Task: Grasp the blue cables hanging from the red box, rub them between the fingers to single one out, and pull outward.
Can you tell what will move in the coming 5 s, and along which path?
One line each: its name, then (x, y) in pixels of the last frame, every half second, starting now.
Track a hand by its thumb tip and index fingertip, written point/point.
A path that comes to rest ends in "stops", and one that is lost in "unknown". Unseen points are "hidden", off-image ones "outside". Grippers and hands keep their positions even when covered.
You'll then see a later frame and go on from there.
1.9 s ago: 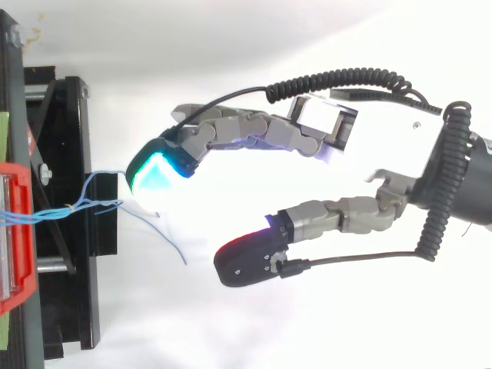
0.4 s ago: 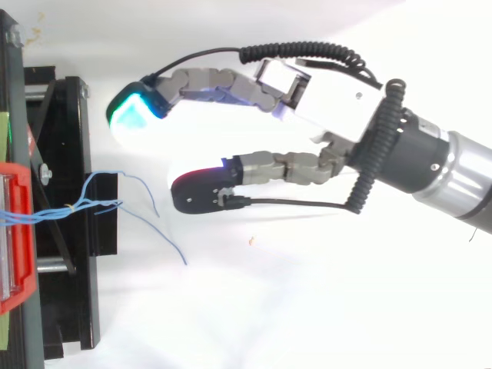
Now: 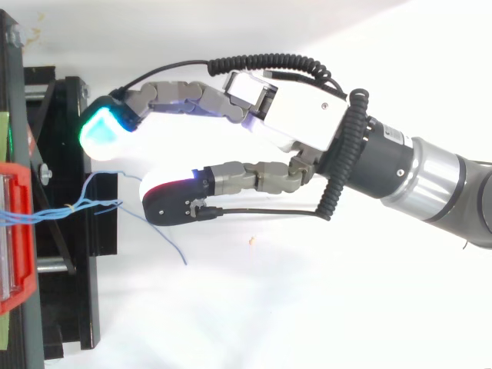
blue cable: (86, 194) (86, 194) (86, 194) (81, 199) (83, 229) (86, 258) (86, 264) (86, 249) (88, 249) (91, 249) (92, 253)
blue cable: (100, 215) (100, 215) (100, 215) (100, 218) (95, 248) (92, 272) (94, 269) (100, 258) stops
blue cable: (71, 211) (71, 211) (71, 211) (69, 214) (69, 241) (68, 264) (68, 267) (68, 257) (69, 256) (71, 255) (75, 258)
five-fingered robot hand: (142, 192)/(97, 155) (135, 195)/(88, 156) (131, 213)/(88, 177) (128, 228)/(77, 195) (126, 268)/(75, 238) (128, 292)/(87, 266) (133, 281)/(83, 259) (128, 257)/(81, 240) (118, 274)/(74, 258) (108, 292)/(67, 275) (103, 302)/(78, 286)

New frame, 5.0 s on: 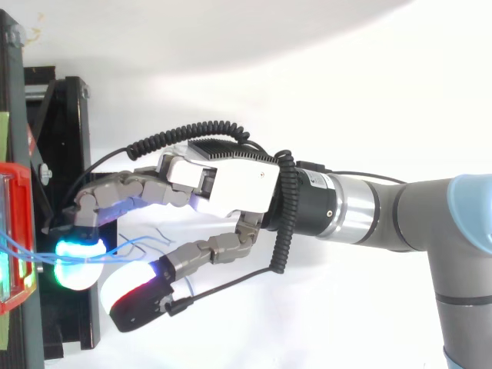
blue cable: (92, 253) (94, 246) (95, 238) (95, 224) (95, 211) (104, 195) (105, 188) (115, 178) (117, 170) (115, 161) (114, 155)
blue cable: (104, 258) (104, 251) (106, 243) (107, 230) (107, 217) (107, 200) (105, 192) (112, 185) (117, 178) (113, 171) (111, 167)
blue cable: (75, 258) (78, 252) (81, 244) (82, 231) (83, 219) (89, 204) (94, 196) (100, 188) (103, 179) (99, 175) (97, 173)
five-fingered robot hand: (103, 302)/(78, 286) (100, 294)/(85, 278) (101, 280)/(95, 266) (104, 265)/(99, 251) (106, 250)/(103, 235) (116, 233)/(116, 218) (122, 224)/(123, 208) (135, 218)/(136, 204) (142, 208)/(148, 194) (127, 190)/(135, 191) (118, 179)/(130, 190)

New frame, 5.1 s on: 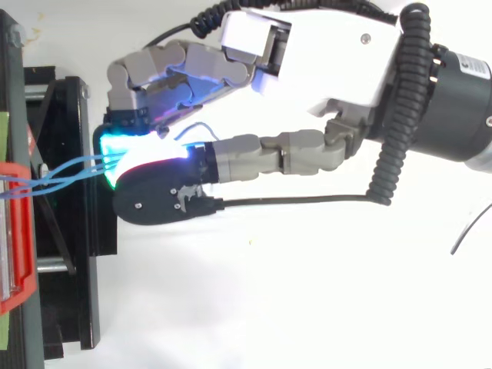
blue cable: (114, 155) (114, 171) (123, 148) (121, 149) (125, 149) (121, 143) (125, 140) (126, 139) (137, 144) (132, 137) (136, 138)
blue cable: (111, 167) (112, 183) (117, 165) (122, 158) (117, 160) (115, 162) (117, 161) (119, 159) (131, 162) (123, 153) (133, 158)
blue cable: (97, 173) (98, 189) (97, 171) (96, 172) (98, 171) (95, 173) (94, 171) (82, 174) (94, 215) (78, 202) (60, 217)
five-fingered robot hand: (118, 179)/(131, 191) (126, 208)/(138, 202) (111, 177)/(125, 184) (120, 195)/(122, 187) (135, 215)/(121, 188) (108, 164)/(125, 181) (107, 160)/(125, 174) (124, 191)/(126, 173) (130, 190)/(125, 175) (106, 146)/(121, 173) (112, 154)/(124, 165)

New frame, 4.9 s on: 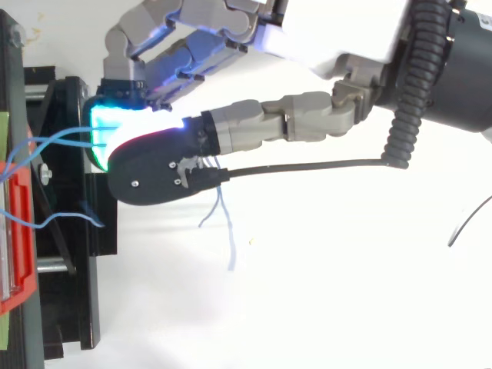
blue cable: (137, 141) (132, 124) (127, 107) (125, 94) (121, 97) (123, 108) (127, 114) (136, 134) (143, 149) (144, 152) (143, 166)
blue cable: (135, 161) (126, 142) (117, 122) (113, 109) (115, 116) (114, 119) (113, 137) (85, 146) (69, 143) (70, 140) (73, 140)
blue cable: (58, 219) (69, 206) (79, 193) (81, 188) (73, 194) (68, 194) (72, 199) (69, 200) (63, 199) stops
five-fingered robot hand: (110, 157)/(123, 170) (119, 141)/(128, 148) (129, 126)/(134, 126) (141, 121)/(139, 110) (134, 103)/(140, 118) (120, 96)/(133, 121) (127, 126)/(128, 124) (137, 152)/(136, 141) (140, 160)/(144, 155) (138, 160)/(148, 160) (147, 172)/(157, 175)

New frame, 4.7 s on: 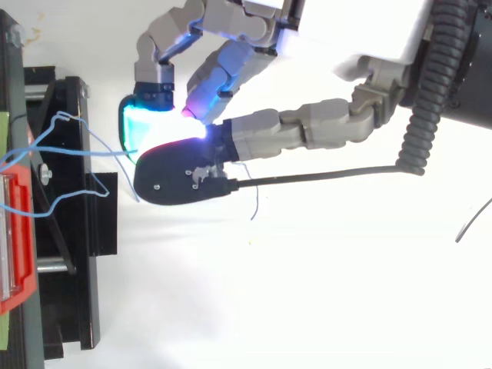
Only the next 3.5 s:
blue cable: (145, 153) (141, 175) (138, 196) (135, 215) stops
blue cable: (71, 138) (75, 141) (80, 145) (98, 159) (100, 157) (94, 155) stops
blue cable: (63, 199) (64, 199) (65, 198) (69, 211) stops
five-fingered robot hand: (138, 160)/(149, 161) (153, 181)/(163, 184) (168, 201)/(177, 208) (178, 223)/(178, 228) stops

